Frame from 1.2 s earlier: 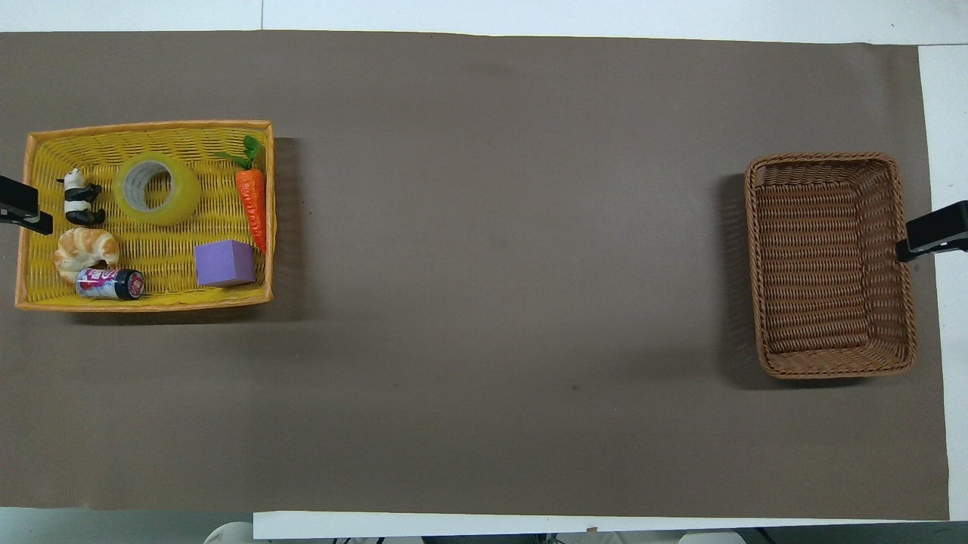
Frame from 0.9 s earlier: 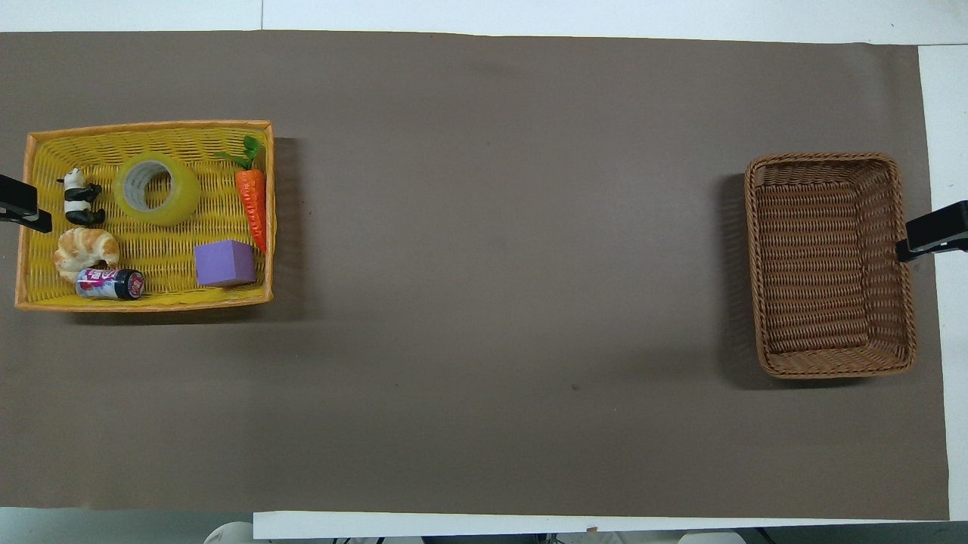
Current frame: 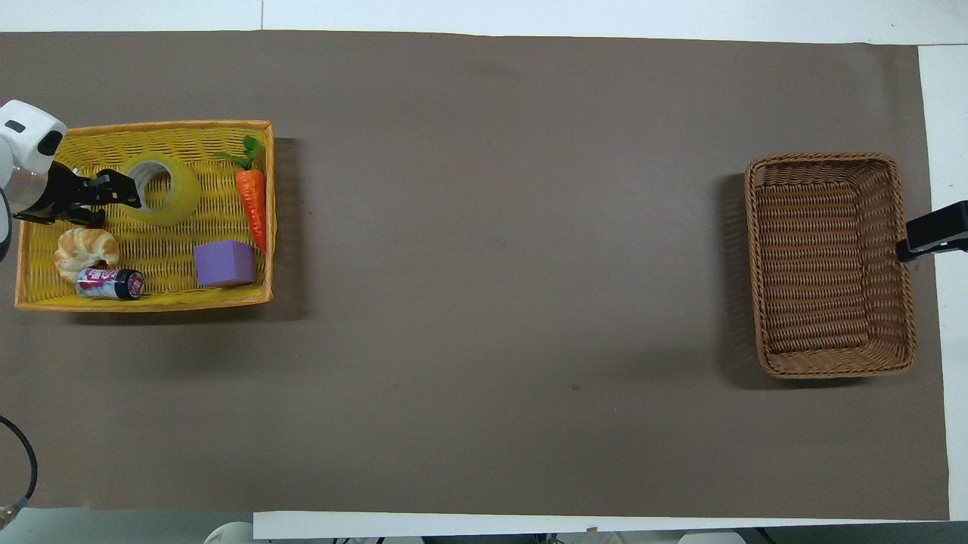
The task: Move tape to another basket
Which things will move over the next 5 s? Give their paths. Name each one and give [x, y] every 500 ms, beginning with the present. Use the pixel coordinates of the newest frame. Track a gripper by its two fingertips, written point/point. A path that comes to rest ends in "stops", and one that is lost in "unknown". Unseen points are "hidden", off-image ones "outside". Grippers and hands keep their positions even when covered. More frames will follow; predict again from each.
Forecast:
yellow tape roll: [157, 189] [157, 189] [157, 188] [191, 168] [282, 149] [363, 183] [368, 178] stops
robot's left gripper: [132, 201]/[85, 216] [144, 200]/[108, 211] [145, 204]/[131, 209] [140, 169]/[128, 176] [277, 171]/[264, 180] [347, 203]/[334, 211] stops
robot's right gripper: outside/[903, 253] outside/[903, 253] outside/[903, 253] outside/[903, 253] outside/[903, 253] [907, 238]/[841, 231] [628, 192]/[601, 171] [479, 194]/[450, 164] [441, 193]/[411, 158] [413, 193]/[379, 158] [403, 186]/[382, 166]

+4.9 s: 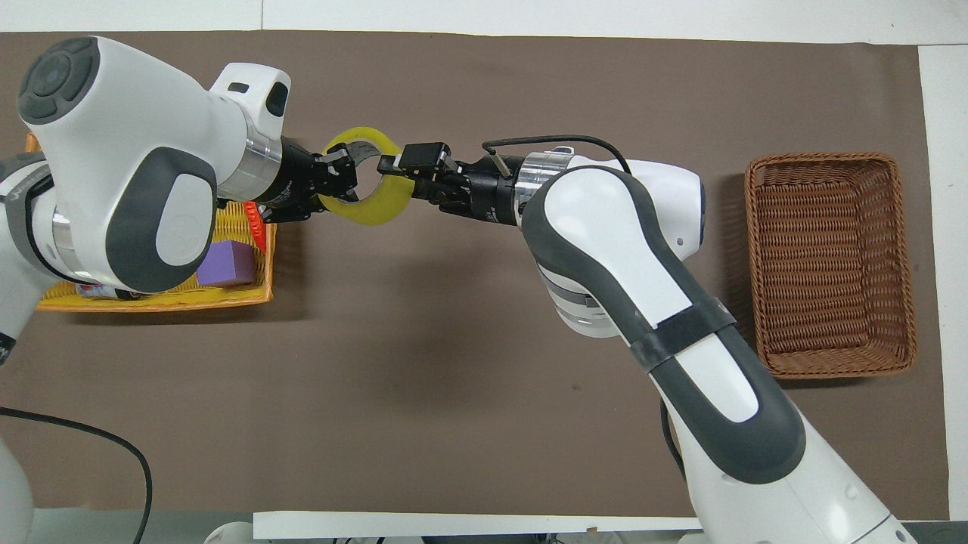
yellow tape roll: [366, 175] [366, 175] [369, 174] [536, 144] [751, 187] [843, 253] [819, 267] [827, 262] [839, 260] stops
robot's left gripper: [350, 196]/[338, 205] [350, 197]/[338, 205] [348, 178]/[301, 214] [159, 176]/[96, 220] [6, 180]/outside outside [26, 180]/outside [30, 208]/outside [30, 215]/outside [53, 213]/outside [72, 213]/outside
robot's right gripper: [403, 186]/[382, 165] [403, 186]/[382, 166] [406, 187]/[385, 167] [545, 164]/[530, 147] [797, 203]/[790, 195] [870, 263]/[870, 264] [845, 275]/[844, 278] [863, 268]/[854, 276] [935, 218]/[897, 240] outside/[939, 234] outside/[963, 224]

